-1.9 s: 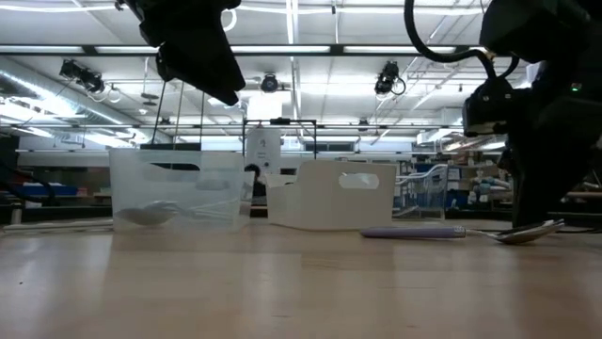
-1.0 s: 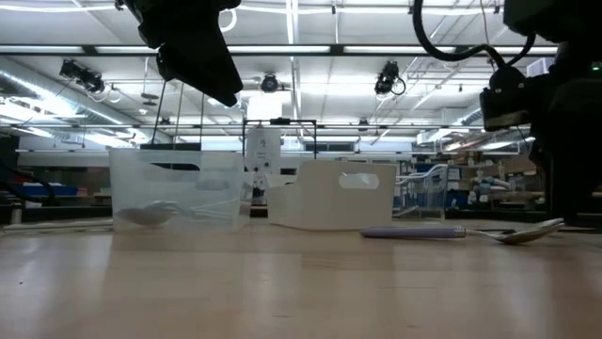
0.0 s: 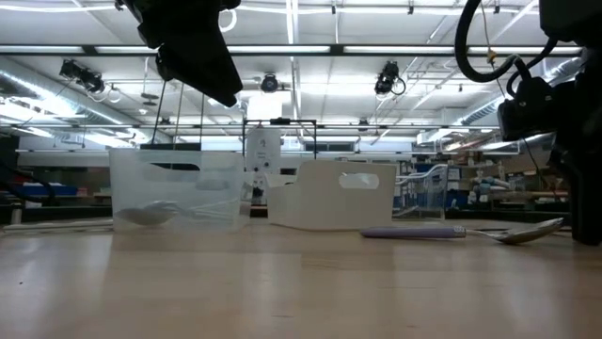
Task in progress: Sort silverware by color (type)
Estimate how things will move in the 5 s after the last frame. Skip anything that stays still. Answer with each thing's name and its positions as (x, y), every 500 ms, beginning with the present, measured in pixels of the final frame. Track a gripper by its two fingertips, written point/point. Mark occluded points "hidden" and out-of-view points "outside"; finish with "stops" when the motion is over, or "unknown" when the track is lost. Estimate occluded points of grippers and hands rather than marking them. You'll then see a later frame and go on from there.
dark metal spoon: (546, 232) (550, 230) (529, 191) (510, 163) (457, 147) (382, 132) (393, 164) (399, 197) (400, 211) stops
robot's left gripper: (234, 104)/(240, 92) (231, 101)/(236, 88) (243, 81)/(251, 58) (250, 57)/(260, 26) (260, 57)/(272, 37) (267, 50)/(280, 32) (265, 48)/(278, 27) (259, 43)/(272, 19) (242, 68)/(253, 53) (201, 101)/(209, 95) (152, 129)/(152, 125)
robot's right gripper: (592, 245)/(586, 243) (561, 233)/(560, 233) (515, 197)/(514, 197) (496, 168)/(496, 169) (449, 150)/(449, 150) (382, 135)/(382, 135) (380, 164)/(380, 163) (388, 183)/(390, 182) (370, 145)/(373, 144) (369, 95)/(366, 104) (404, 97)/(397, 109)

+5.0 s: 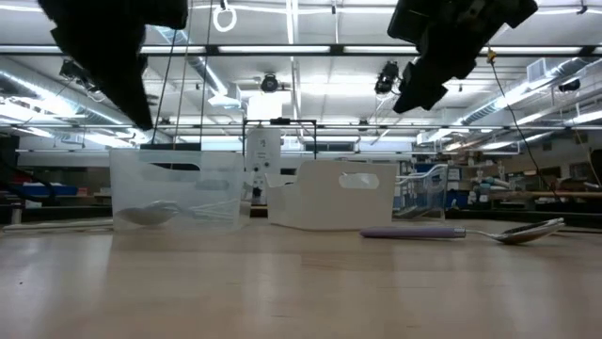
robot's left gripper: (152, 129)/(152, 125) (103, 142)/(104, 139) (88, 143)/(92, 138) (130, 132)/(141, 119) (226, 79)/(233, 62) (257, 61)/(263, 55) (281, 60)/(288, 59) (303, 47)/(309, 42) (281, 93)/(290, 79) (272, 101)/(283, 83) (264, 96)/(274, 72)
robot's right gripper: (404, 97)/(397, 109) (454, 119)/(443, 132) (461, 149)/(449, 159) (460, 152)/(444, 160) (446, 114)/(432, 129) (491, 160)/(482, 171) (572, 198)/(565, 201) outside/(600, 203) (584, 198)/(573, 201) (490, 198)/(479, 202) (460, 232)/(450, 229)

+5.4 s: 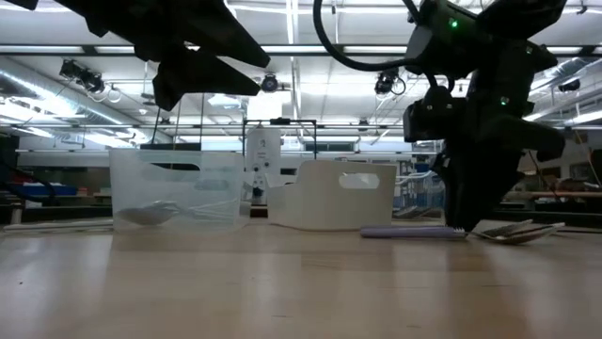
purple-handled spoon: (446, 230) (440, 230) (440, 193) (401, 113) (352, 98) (322, 151) hidden hidden hidden hidden hidden
white plastic caddy: (332, 196) (332, 196) (332, 196) (332, 196) (332, 196) (332, 196) (339, 196) (344, 196) stops
robot's left gripper: (258, 90)/(268, 65) (246, 106)/(253, 88) (245, 114)/(253, 101) (248, 117)/(258, 103) (260, 108)/(272, 90) (268, 92)/(280, 69) (265, 90)/(276, 67) (262, 94)/(272, 73) (256, 104)/(265, 89) (258, 113)/(267, 105) (260, 116)/(269, 109)
robot's right gripper: (464, 235)/(457, 234) (464, 235)/(463, 235) (459, 195)/(459, 195) (415, 119)/(415, 120) (360, 104)/(360, 104) (330, 152)/(330, 152) (334, 189)/(336, 189) (322, 170)/(325, 174) (315, 149)/(318, 155) (356, 120)/(354, 126) (448, 157)/(443, 161)

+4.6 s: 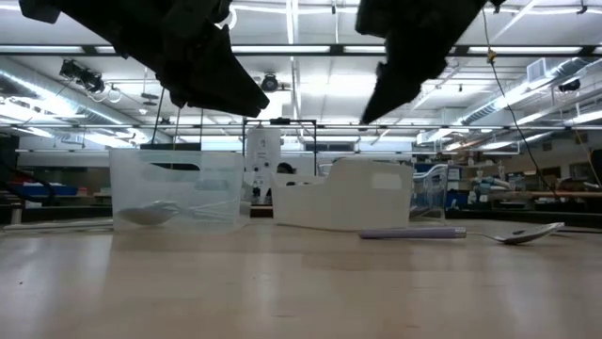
slim dark metal utensil: (591, 232) (591, 232) (591, 232) (591, 232) (591, 232) (591, 232) (591, 232) (591, 232) (591, 232) (591, 232) (569, 211)
robot's left gripper: (259, 113)/(267, 105) (261, 118)/(270, 111) (263, 122)/(274, 116) (263, 123)/(274, 117) (262, 126)/(271, 120) (261, 130)/(269, 123) (259, 132)/(267, 127) (255, 134)/(263, 128) (253, 133)/(262, 126) (252, 133)/(261, 124) (255, 105)/(263, 87)
robot's right gripper: (369, 114)/(366, 121) (467, 171)/(462, 174) (510, 176)/(507, 175) (543, 160)/(539, 161) (580, 182)/(581, 183) outside outside outside outside outside outside

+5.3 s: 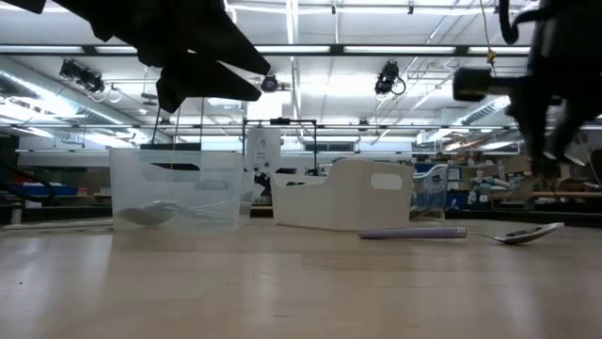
slim dark metal utensil: (536, 179) (443, 115) (390, 98) (392, 129) (393, 159) hidden hidden hidden hidden hidden hidden
robot's left gripper: (258, 96)/(267, 73) (261, 89)/(270, 64) (261, 89)/(270, 64) (261, 90)/(269, 66) (260, 92)/(268, 70) (262, 96)/(270, 75) (260, 97)/(269, 76) (239, 127)/(247, 112) (217, 103)/(222, 82) (76, 159)/(76, 138) (22, 183)/(34, 175)
robot's right gripper: (550, 177)/(547, 177) (443, 114)/(441, 113) (385, 92)/(385, 92) (378, 83)/(379, 83) (383, 145)/(383, 145) (386, 180)/(386, 180) (386, 184)/(387, 183) (374, 152)/(376, 151) (369, 119)/(369, 123) (375, 112)/(372, 118) (368, 102)/(363, 110)

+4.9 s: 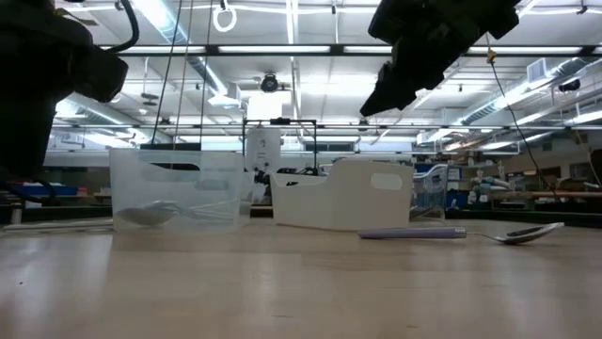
large silver spoon: (47, 227) (47, 227) (45, 224) (43, 220) (40, 216) (42, 176) (81, 120) (142, 111) (173, 142) (170, 170) (158, 198)
translucent plastic bin: (181, 190) (181, 190) (181, 190) (181, 190) (181, 190) (181, 190) (181, 190) (181, 190) (181, 190) (173, 190) (164, 189)
robot's left gripper: (25, 178)/(35, 168) outside/(14, 205) outside outside outside outside (83, 116)/(83, 116) (157, 103)/(157, 103) (182, 136)/(182, 136) (179, 169)/(179, 169) (155, 200)/(155, 200)
robot's right gripper: (370, 106)/(365, 113) (372, 91)/(364, 98) (372, 86)/(364, 94) (380, 76)/(370, 85) (379, 73)/(369, 83) (385, 86)/(375, 96) (391, 69)/(379, 81) (405, 71)/(393, 83) (412, 67)/(400, 80) (432, 72)/(419, 86) (457, 68)/(442, 85)

